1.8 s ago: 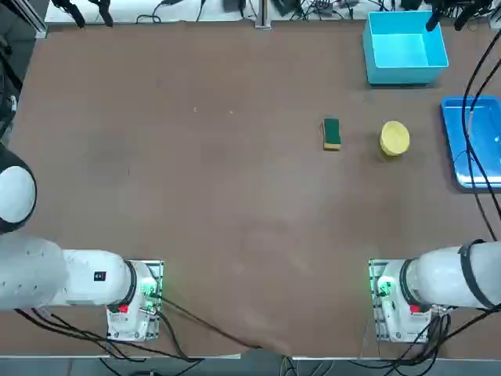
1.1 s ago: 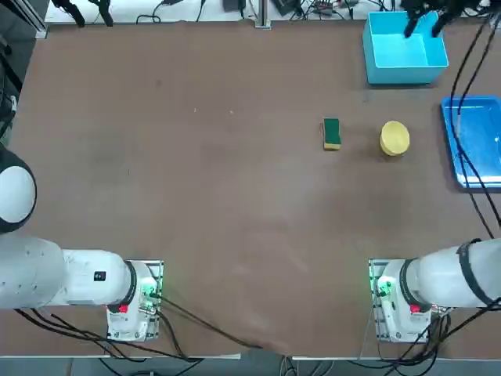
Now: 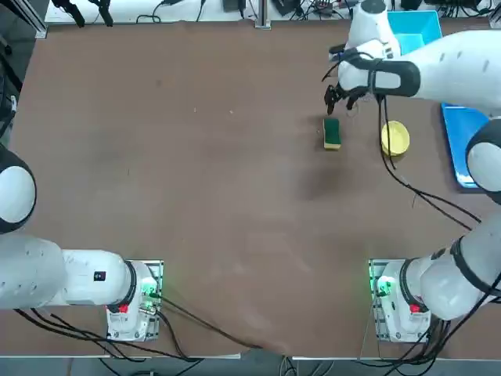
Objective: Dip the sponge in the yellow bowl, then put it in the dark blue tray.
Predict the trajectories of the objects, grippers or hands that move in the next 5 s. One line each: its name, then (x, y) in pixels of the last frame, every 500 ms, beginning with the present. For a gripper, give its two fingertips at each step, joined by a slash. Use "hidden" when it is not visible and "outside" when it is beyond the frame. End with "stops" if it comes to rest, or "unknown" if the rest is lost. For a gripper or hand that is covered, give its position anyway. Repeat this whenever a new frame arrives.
green and yellow sponge: (332, 134) (332, 134) (332, 134) (332, 134) (332, 134) (332, 134) (344, 126) (376, 120) (395, 122) (399, 130) (399, 136)
right gripper: (330, 113)/(349, 109) (323, 127)/(342, 123) (323, 132)/(342, 128) (323, 136)/(342, 133) (323, 138)/(342, 135) (324, 139)/(341, 136) (336, 131)/(352, 128) (367, 126)/(383, 122) (386, 128)/(402, 124) (390, 136)/(406, 132) (390, 141)/(407, 137)

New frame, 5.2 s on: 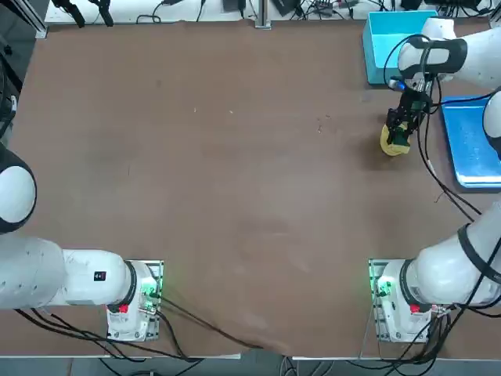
green and yellow sponge: (398, 137) (398, 136) (398, 136) (397, 137) (397, 138) (395, 139) (395, 138) (396, 133) (401, 124) (410, 114) (437, 112)
right gripper: (389, 143)/(406, 139) (389, 142)/(406, 138) (389, 142)/(405, 138) (387, 143)/(404, 139) (387, 144)/(404, 140) (386, 144)/(403, 140) (386, 143)/(403, 139) (386, 141)/(404, 136) (391, 131)/(408, 126) (400, 120)/(418, 115) (426, 117)/(444, 112)

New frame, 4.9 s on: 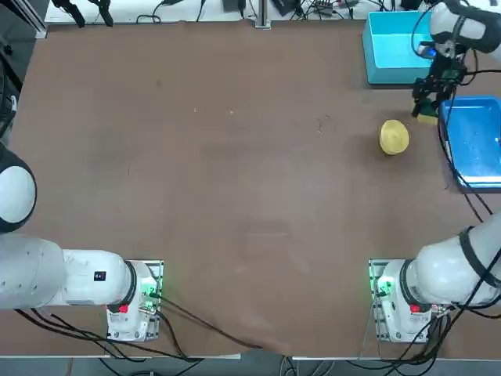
green and yellow sponge: (425, 110) (471, 118) (493, 135) (489, 143) (486, 147) (483, 148) stops
right gripper: (415, 115)/(433, 110) (460, 124)/(479, 118) (482, 140)/(499, 135) (477, 148)/(497, 143) (477, 144)/(496, 140) (482, 130)/(499, 126) (484, 104)/(499, 101) (479, 46)/(499, 45) (455, 17)/(482, 16) (433, 13)/(461, 12) (426, 21)/(454, 19)

